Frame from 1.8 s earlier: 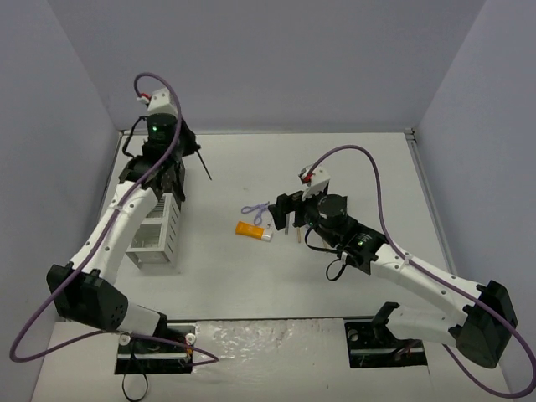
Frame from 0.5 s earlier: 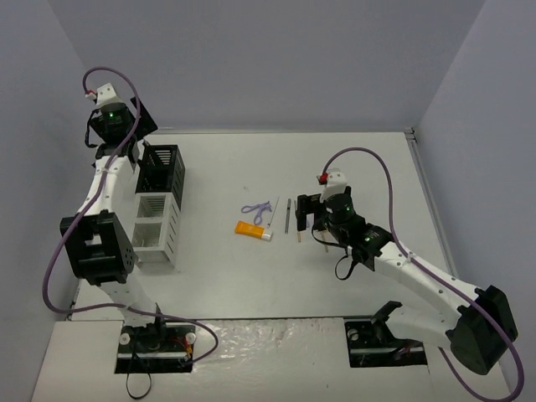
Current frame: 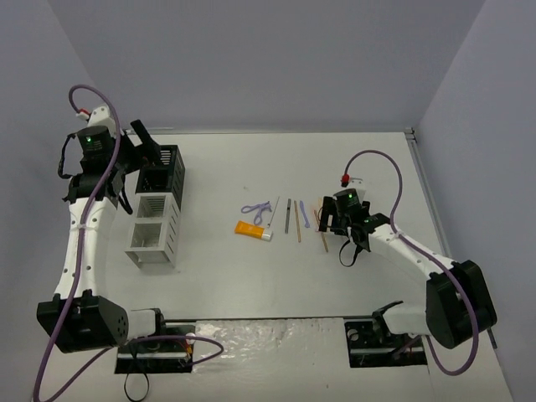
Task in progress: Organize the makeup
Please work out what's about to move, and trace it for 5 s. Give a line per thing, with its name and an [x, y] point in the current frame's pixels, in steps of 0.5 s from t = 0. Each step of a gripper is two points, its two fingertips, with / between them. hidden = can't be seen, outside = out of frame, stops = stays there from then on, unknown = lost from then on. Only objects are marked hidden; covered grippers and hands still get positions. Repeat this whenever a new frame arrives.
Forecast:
pale pink makeup brush: hidden hidden hidden hidden [288, 196] [272, 205] [259, 198] [207, 168] [142, 153] [141, 165] hidden
robot's left gripper: [128, 160]/[158, 148] [145, 189]/[174, 180] [147, 189]/[175, 180] [173, 190]/[200, 184] [234, 186]/[259, 186] [254, 181]/[276, 181] [267, 180]/[269, 180] [201, 150]/[204, 149] [129, 134]/[132, 133] [132, 159]/[137, 156] [115, 160]/[142, 142]
robot's right gripper: [324, 224]/[349, 227] [335, 234]/[349, 237] [341, 234]/[343, 235] [331, 223]/[333, 223] [288, 202]/[289, 201] [272, 206]/[273, 205] [265, 206]/[271, 201] [273, 203]/[302, 192] [290, 205]/[321, 197] [299, 210]/[330, 204] [307, 227]/[333, 225]

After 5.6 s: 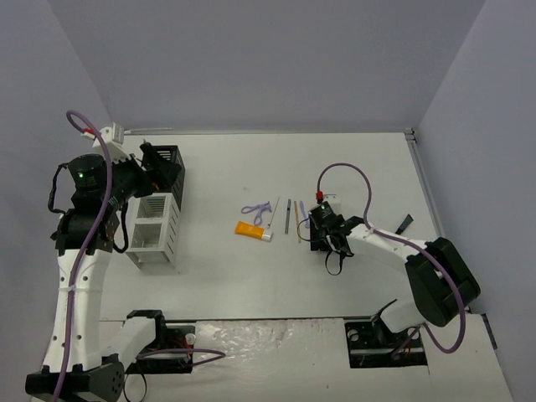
rose gold makeup brush: hidden hidden hidden [286, 201] [264, 201] [262, 193] hidden hidden [150, 175] stops
robot's left gripper: [150, 173]/[179, 166] [165, 185]/[193, 179] [186, 183]/[213, 181] [232, 189]/[258, 189] [256, 185]/[276, 184] [266, 183]/[268, 182] [231, 158]/[234, 158] [144, 139]/[146, 138] [134, 164]/[151, 155] [111, 153]/[143, 139] [127, 186]/[160, 177]
robot's right gripper: [316, 245]/[329, 245] [323, 244]/[325, 244] [322, 238]/[324, 238] [285, 218]/[287, 217] [268, 212]/[269, 211] [266, 211]/[268, 210] [266, 218]/[291, 206] [275, 223]/[305, 212] [280, 229]/[309, 220] [290, 237]/[312, 233] [298, 238]/[307, 237]

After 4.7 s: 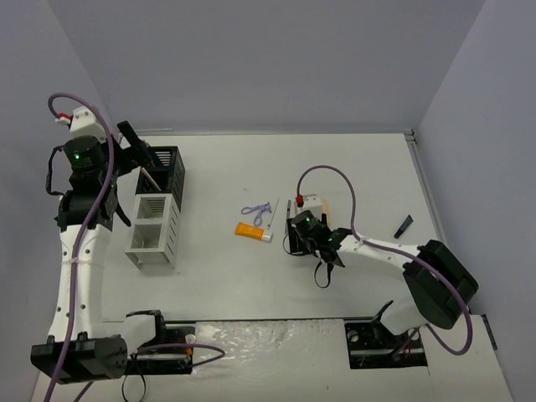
gold makeup pencil: [297, 221] hidden hidden [277, 198] [266, 200] [263, 195] [195, 164] [155, 157] [150, 173] [151, 177] hidden
robot's left gripper: [110, 156]/[144, 143] [129, 186]/[162, 178] [158, 183]/[187, 175] [226, 184]/[251, 182] [257, 180]/[272, 179] [268, 180]/[271, 180] [205, 151]/[207, 150] [139, 139]/[142, 138] [126, 161]/[150, 150] [105, 156]/[140, 142] [129, 194]/[161, 183]
robot's right gripper: [294, 241]/[311, 238] [299, 234]/[304, 234] [299, 227]/[301, 227] [281, 213]/[283, 212] [272, 213]/[274, 212] [270, 214]/[275, 210] [267, 217]/[295, 205] [269, 220]/[297, 208] [273, 224]/[302, 215] [277, 223]/[300, 220] [286, 225]/[298, 224]

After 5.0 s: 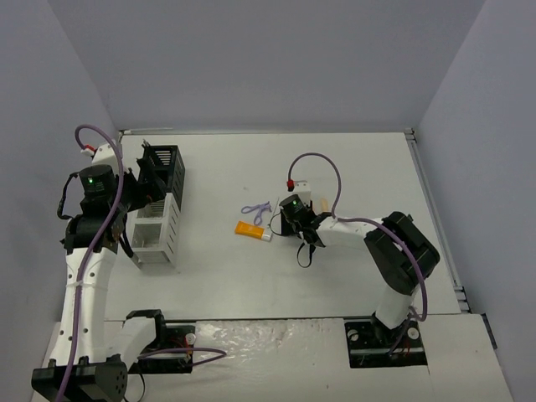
gray makeup pencil: hidden hidden [270, 190] [269, 195] [268, 198] [232, 179] [163, 161] [150, 173] [153, 179] hidden hidden
robot's left gripper: [129, 194]/[161, 183] [160, 191]/[190, 183] [220, 182]/[248, 179] [254, 183]/[278, 181] [271, 185]/[273, 184] [236, 163]/[239, 162] [143, 138]/[146, 136] [130, 154]/[147, 146] [121, 158]/[152, 144] [128, 184]/[160, 174] [129, 184]/[161, 174]
robot's right gripper: [286, 225]/[298, 224] [291, 222]/[294, 222] [274, 202]/[276, 201] [270, 209]/[272, 207] [271, 210]/[273, 208] [266, 214]/[293, 199] [270, 216]/[298, 202] [271, 219]/[299, 207] [268, 218]/[294, 212] [269, 218]/[284, 215] [275, 218]/[284, 217]

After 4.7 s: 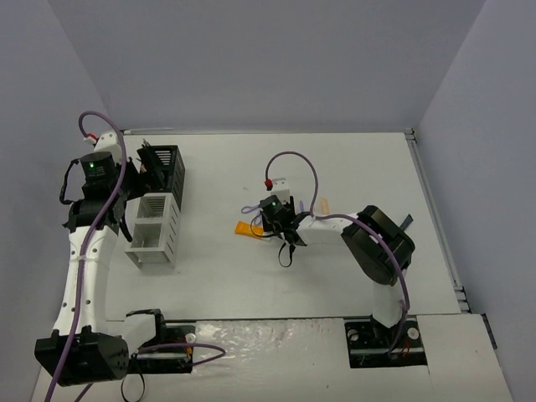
thin white makeup brush: hidden hidden [269, 189] [262, 192] [261, 192] [260, 192] [175, 159] hidden hidden [153, 178] hidden
robot's left gripper: [129, 184]/[161, 174] [130, 184]/[162, 174] [170, 180]/[196, 170] [233, 181]/[257, 174] [260, 177]/[264, 175] [259, 175]/[261, 175] [161, 132]/[164, 131] [149, 152]/[152, 152] [126, 156]/[157, 145] [136, 169]/[168, 161] [149, 184]/[179, 176]
robot's right gripper: [270, 220]/[283, 218] [284, 218]/[286, 217] [283, 210]/[285, 209] [268, 202]/[269, 201] [266, 204]/[268, 203] [260, 209]/[279, 196] [272, 206]/[301, 193] [281, 210]/[311, 199] [314, 202]/[347, 203] [387, 202]/[414, 220] [396, 216]/[420, 236]

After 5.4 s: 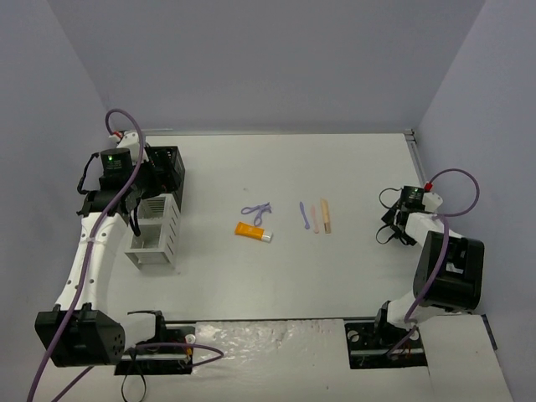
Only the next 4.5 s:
black makeup tube: hidden hidden [299, 178] [254, 198] [250, 199] [244, 200] [207, 200] [162, 199] [151, 209] hidden
robot's left gripper: [151, 185]/[181, 178] [151, 185]/[181, 178] [198, 188]/[224, 183] [233, 185]/[257, 184] [247, 187]/[256, 186] [246, 186]/[248, 186] [173, 171]/[176, 171] [135, 182]/[138, 180] [126, 194]/[147, 182] [126, 181]/[157, 168]
robot's right gripper: [392, 223]/[408, 236] [396, 224]/[400, 227] [304, 186]/[309, 185] [254, 206]/[257, 202] [249, 205]/[252, 201] [244, 208]/[258, 194] [258, 210]/[283, 190] [281, 207]/[308, 192] [291, 204]/[321, 195] [320, 213]/[344, 215]

